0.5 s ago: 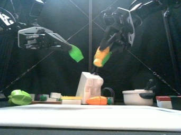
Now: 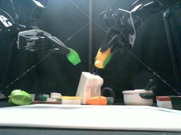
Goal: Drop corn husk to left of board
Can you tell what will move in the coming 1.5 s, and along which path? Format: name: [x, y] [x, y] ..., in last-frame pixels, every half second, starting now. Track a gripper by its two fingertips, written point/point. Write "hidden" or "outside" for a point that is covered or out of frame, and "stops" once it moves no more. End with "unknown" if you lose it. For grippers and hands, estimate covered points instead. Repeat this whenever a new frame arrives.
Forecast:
green toy corn husk: [73, 56] [51, 71] [26, 83] [11, 87]
yellow toy corn cob: [103, 58] [103, 58] [103, 60] [102, 64]
left gripper: [68, 52]/[70, 50] [48, 66]/[50, 64] [25, 76]/[29, 74] [11, 80]/[16, 77]
right gripper: [102, 52]/[109, 53] [102, 52]/[109, 53] [101, 54]/[109, 56] [100, 58]/[108, 59]

